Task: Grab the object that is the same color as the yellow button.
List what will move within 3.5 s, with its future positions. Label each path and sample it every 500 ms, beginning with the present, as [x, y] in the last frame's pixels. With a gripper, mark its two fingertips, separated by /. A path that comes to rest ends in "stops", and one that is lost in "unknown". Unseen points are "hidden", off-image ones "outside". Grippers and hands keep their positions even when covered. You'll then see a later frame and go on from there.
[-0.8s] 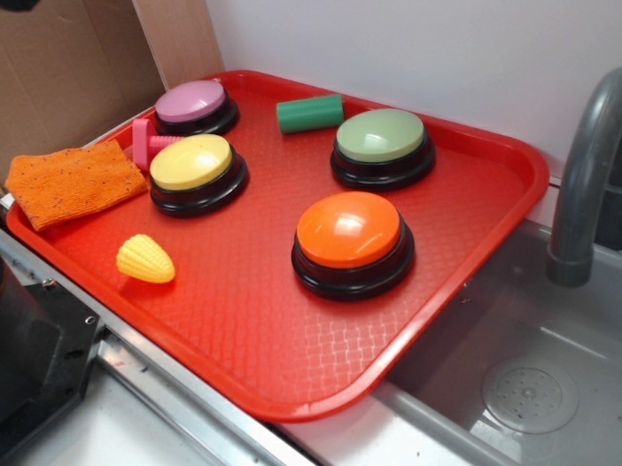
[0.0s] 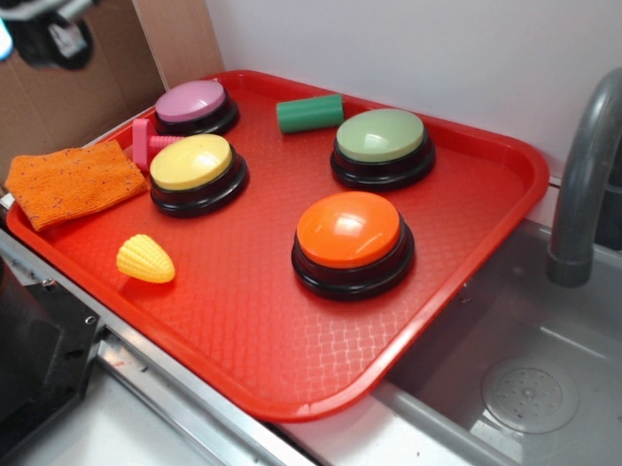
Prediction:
yellow toy corn: [145, 259] [145, 259] [145, 260] [146, 263] [149, 262] [152, 261] [149, 243] [123, 149]
robot's right gripper: [12, 66]/[76, 70] [78, 181]/[158, 168] [114, 262]/[194, 235] [125, 274]/[202, 251] [129, 271]/[204, 251] [134, 272]/[205, 257] [144, 259]/[203, 255] [126, 150]/[177, 155]

